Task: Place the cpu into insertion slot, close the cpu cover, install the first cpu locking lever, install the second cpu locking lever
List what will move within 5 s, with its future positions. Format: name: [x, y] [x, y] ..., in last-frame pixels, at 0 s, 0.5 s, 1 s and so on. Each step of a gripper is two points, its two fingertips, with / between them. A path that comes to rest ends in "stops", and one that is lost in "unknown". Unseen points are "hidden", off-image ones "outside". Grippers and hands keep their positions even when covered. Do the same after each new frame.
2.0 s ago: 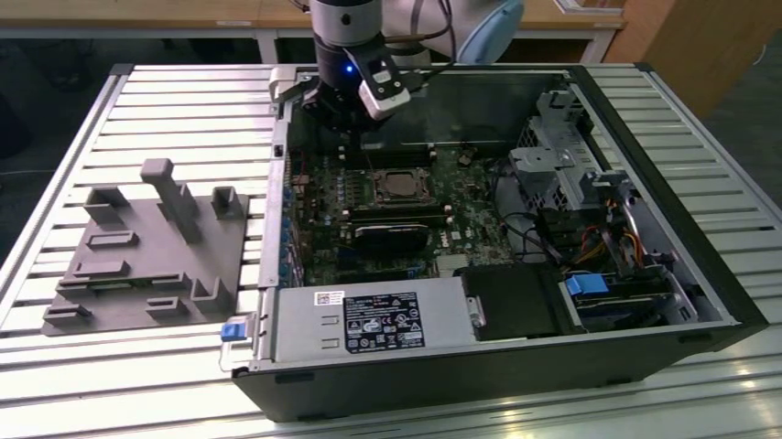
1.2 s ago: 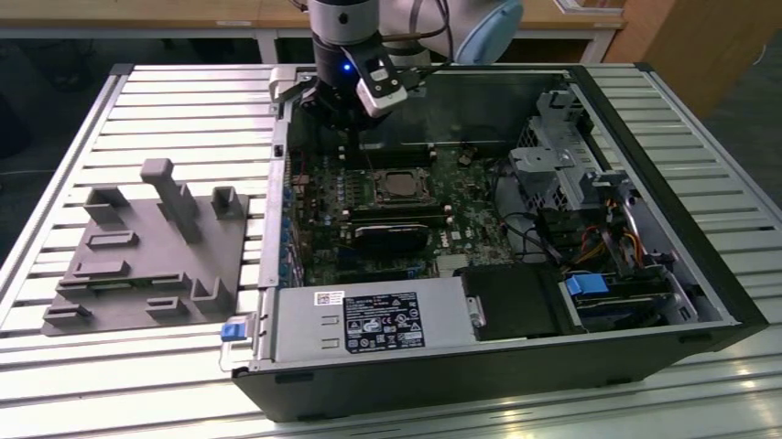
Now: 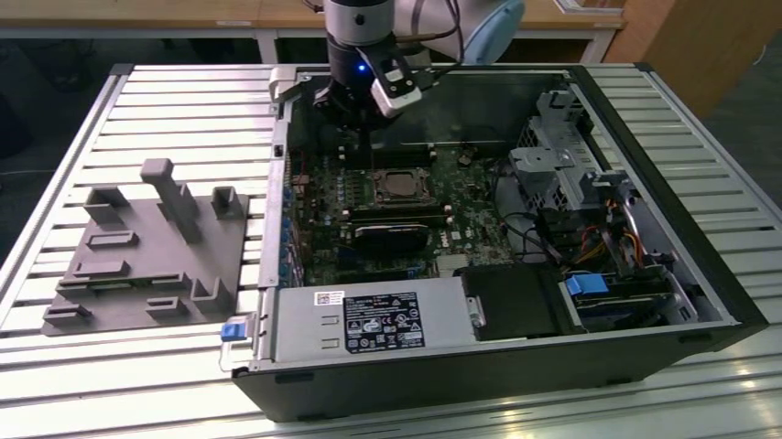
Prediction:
first metal CPU locking lever: [371, 155] [375, 155] [384, 157] [393, 161] stops
gripper: [367, 157]/[367, 157] [372, 157]/[372, 157] [375, 157]/[375, 157] [381, 158]/[380, 158] [383, 159]/[382, 159] [383, 159]/[383, 159] [384, 160]/[384, 160] [386, 161]/[385, 161] [388, 162]/[388, 162] stops

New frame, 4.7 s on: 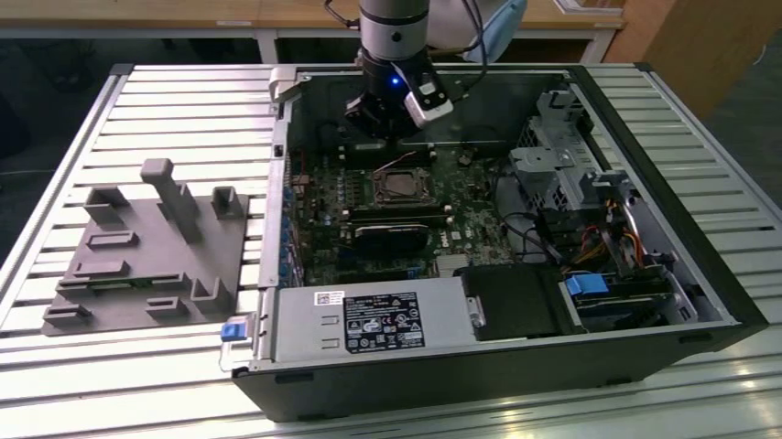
gripper: [392, 162]/[392, 162] [394, 162]/[393, 162] [395, 162]/[395, 162] [396, 162]/[395, 162] [398, 163]/[398, 163] [400, 163]/[400, 163] [402, 163]/[402, 163] [405, 164]/[404, 164] stops

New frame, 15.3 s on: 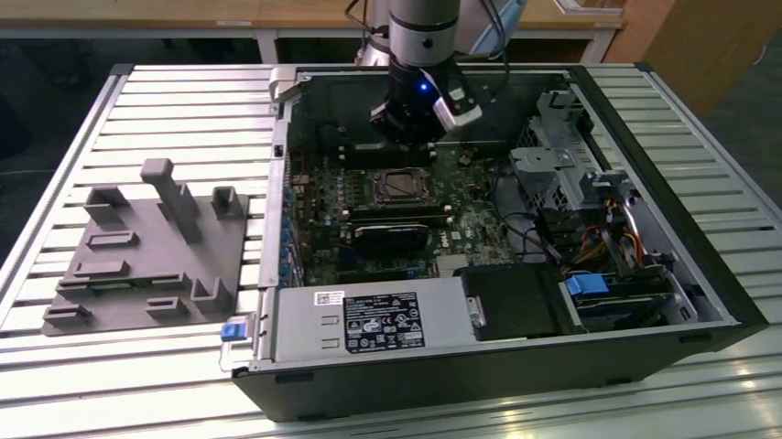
gripper: [412, 168]/[412, 168] [413, 171]/[413, 171] [414, 176]/[414, 176] [415, 180]/[415, 180] [415, 179]/[415, 179] [416, 179]/[415, 179] [417, 185]/[417, 185] [418, 191]/[418, 191] stops

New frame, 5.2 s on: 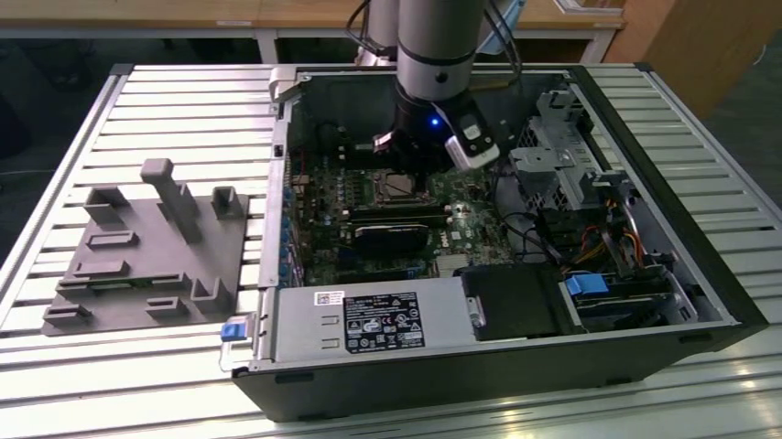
gripper: [419, 197]/[418, 197] [416, 199]/[416, 199] [410, 200]/[410, 200] [410, 202]/[409, 202] [404, 202]/[404, 202] [397, 203]/[397, 203] [393, 207]/[392, 207] [392, 208]/[391, 208] [391, 208]/[391, 208] [388, 210]/[388, 210] [385, 210]/[385, 210]

